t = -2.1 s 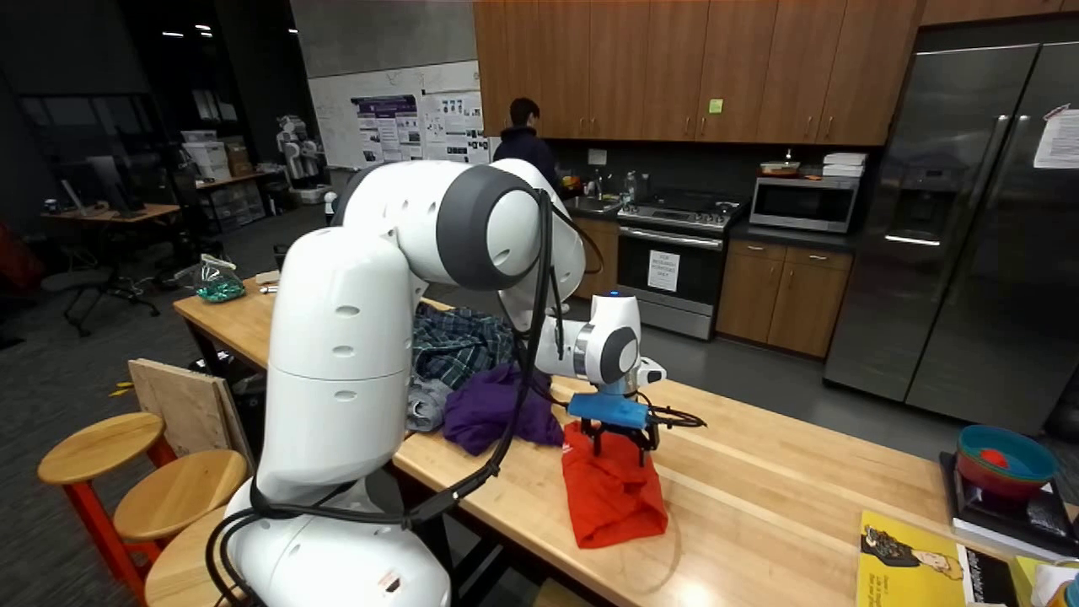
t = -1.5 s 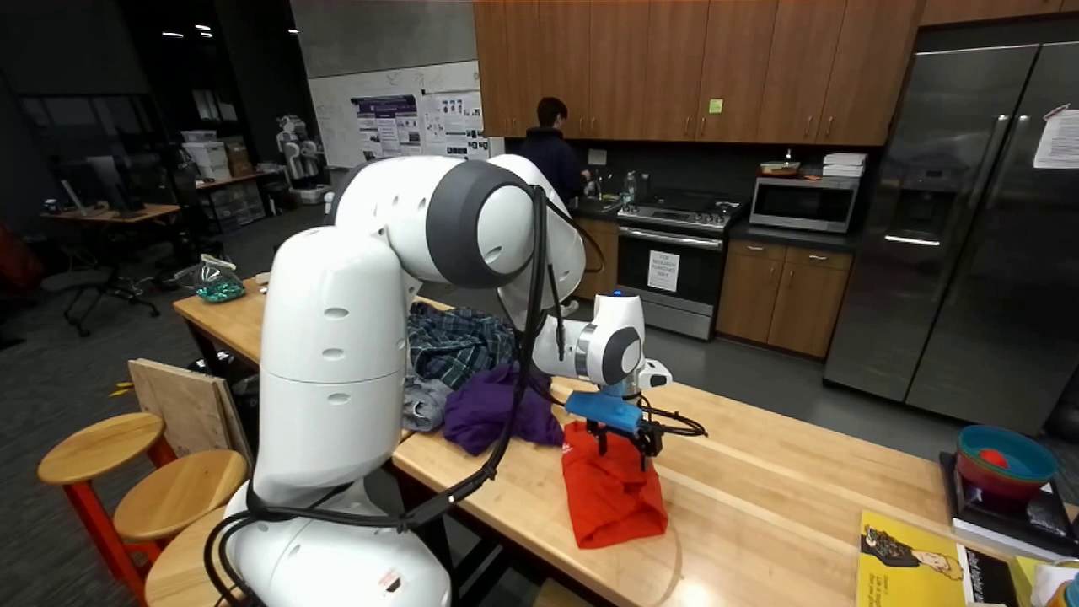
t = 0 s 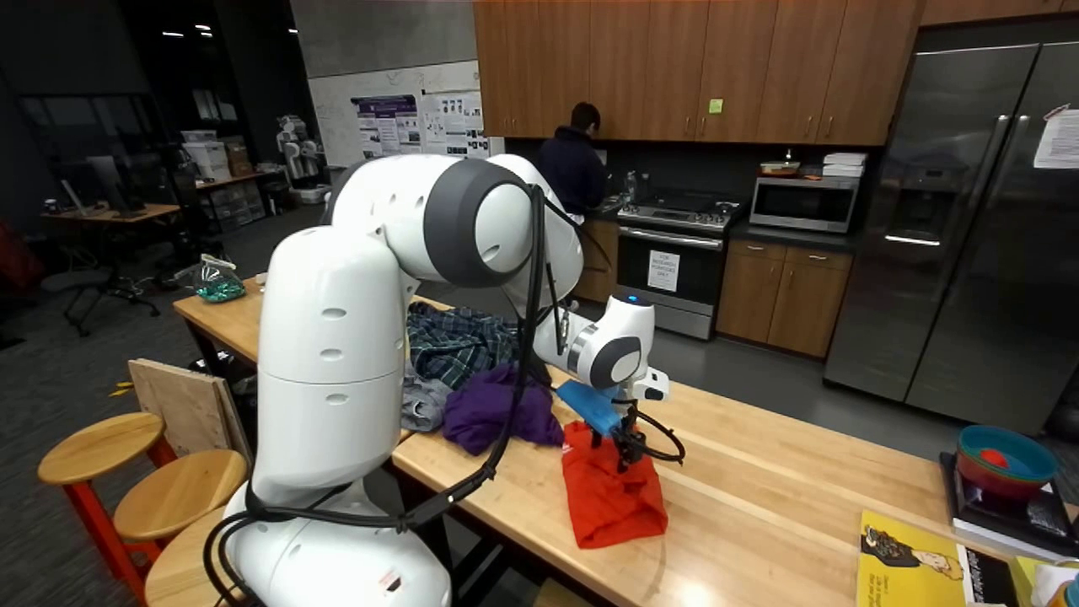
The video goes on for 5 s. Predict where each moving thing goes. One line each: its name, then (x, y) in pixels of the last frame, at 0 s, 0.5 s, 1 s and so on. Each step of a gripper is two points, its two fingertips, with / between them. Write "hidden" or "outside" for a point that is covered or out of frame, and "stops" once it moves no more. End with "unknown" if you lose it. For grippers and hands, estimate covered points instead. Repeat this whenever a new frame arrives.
gripper: (622, 471)/(597, 448) (622, 473)/(600, 448) (624, 475)/(603, 449) (621, 476)/(602, 450) (615, 486)/(602, 465) (611, 484)/(610, 482) (615, 489)/(607, 478) (636, 490)/(613, 466) (632, 484)/(620, 472) (627, 478)/(626, 477) (619, 467)/(618, 466)

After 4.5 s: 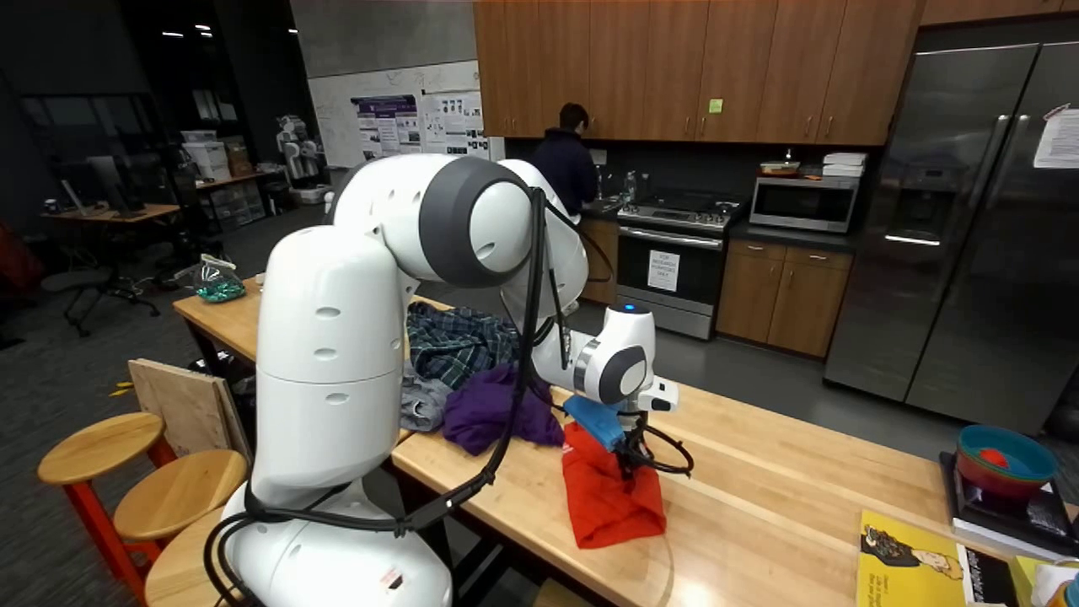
red cloth: (612, 487) (610, 487) (608, 486) (601, 486) (591, 487) (582, 485) (575, 480) (568, 475) (562, 469) (557, 463) (550, 462)
gripper: (627, 478)/(626, 477) (618, 466)/(617, 465) (603, 461)/(602, 459) (602, 465)/(601, 464) (582, 467)/(581, 466) (573, 456)/(572, 455) (567, 443)/(565, 442) (555, 432)/(553, 432) (553, 419)/(551, 419) (543, 411)/(541, 410) (525, 417)/(524, 417)

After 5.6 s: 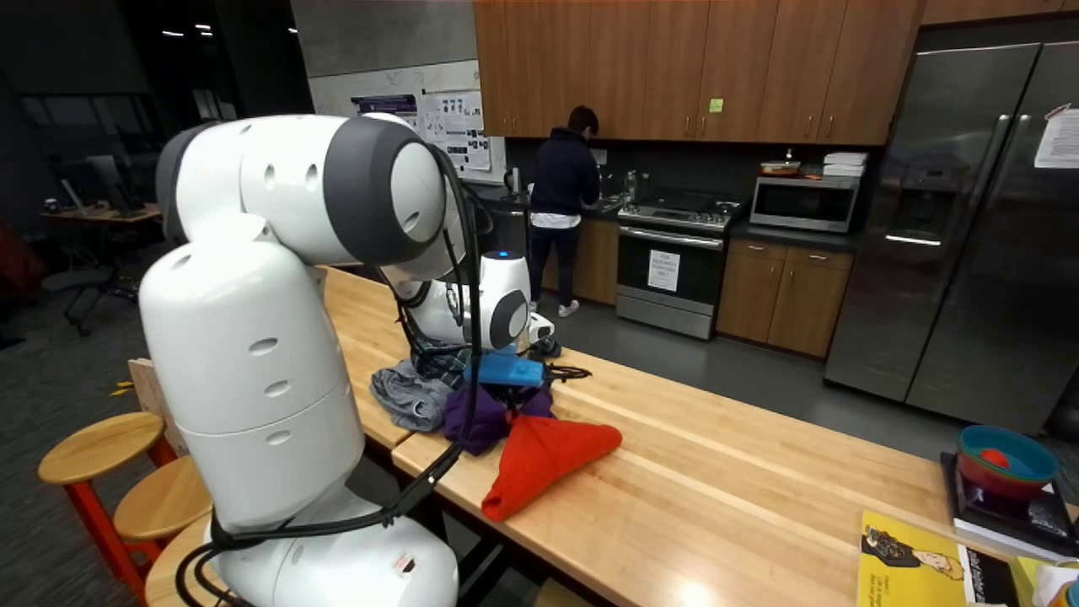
red cloth: (545, 459) (547, 470) stops
gripper: (515, 416)/(514, 416) (517, 416)/(506, 415) (527, 412)/(496, 411) (539, 410)/(500, 407) (564, 412)/(525, 402) (575, 416)/(544, 398) (569, 431)/(543, 409) (565, 453)/(540, 429) (565, 468)/(542, 443) (567, 474)/(544, 448) (568, 479)/(546, 455)

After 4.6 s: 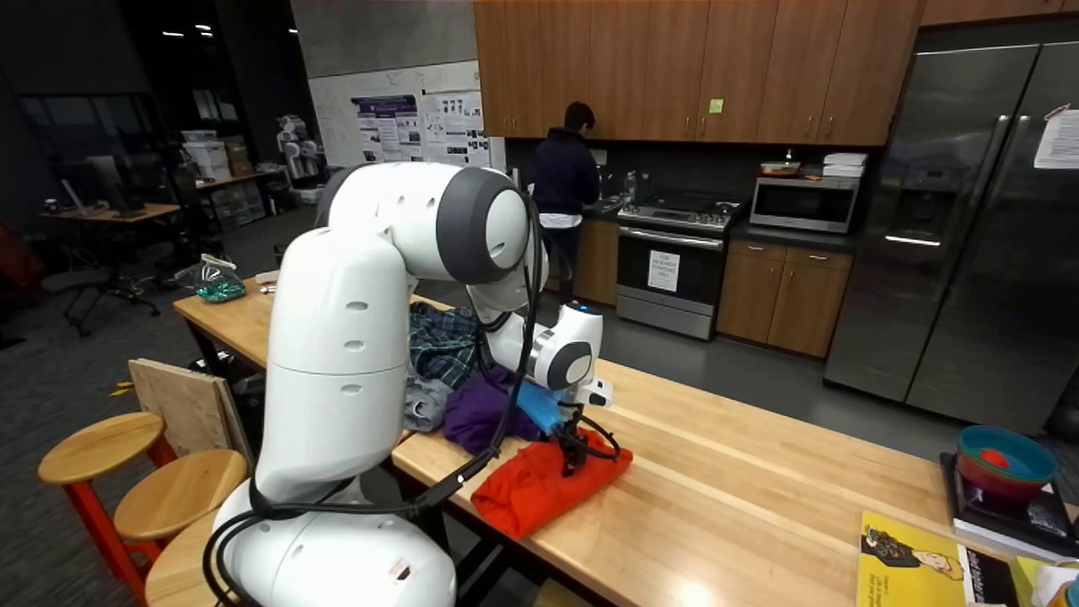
red cloth: (550, 479) (550, 477) (551, 474) (575, 475) (604, 475) (599, 463) (594, 440) (583, 408) (567, 387) (549, 375) (531, 364)
gripper: (567, 474)/(544, 449) (568, 478)/(546, 455) (566, 470)/(556, 459) (588, 463)/(583, 457) (620, 452)/(614, 446) (615, 437)/(608, 432) (605, 413)/(598, 409) (596, 383)/(588, 380) (571, 354)/(563, 352) (547, 336)/(539, 335) (531, 333)/(523, 333)

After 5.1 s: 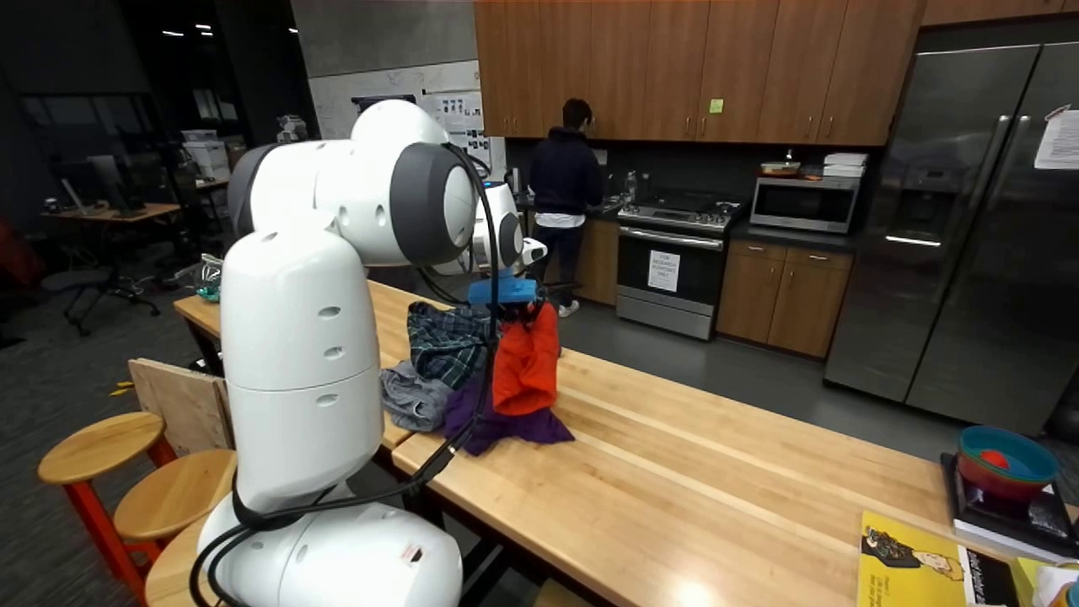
gripper: (528, 334)/(520, 334) (527, 336)/(519, 336) (515, 336)/(507, 337) (516, 344)/(492, 345) (570, 348)/(534, 351) (610, 357)/(571, 356) (630, 348)/(592, 342) stops

